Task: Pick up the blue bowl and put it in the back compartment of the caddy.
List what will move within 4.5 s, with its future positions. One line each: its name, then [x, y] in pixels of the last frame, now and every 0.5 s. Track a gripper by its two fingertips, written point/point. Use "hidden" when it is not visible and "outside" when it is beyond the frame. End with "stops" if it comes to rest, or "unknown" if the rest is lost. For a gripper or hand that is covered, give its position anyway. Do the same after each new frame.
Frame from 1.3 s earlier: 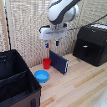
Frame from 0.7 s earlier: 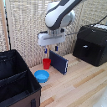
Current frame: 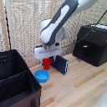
blue bowl: [42, 76] [42, 76] [42, 76] [41, 71] [40, 66] [40, 60] [36, 47] [25, 45] [13, 47] [1, 48]
gripper: [53, 62]/[44, 64] [53, 71]/[44, 73] [53, 75]/[45, 77] [50, 76]/[49, 77] [48, 73]/[48, 73] [47, 59]/[47, 59] [45, 45]/[44, 45] [34, 34]/[34, 34] [22, 35]/[21, 34] [9, 46]/[9, 46]

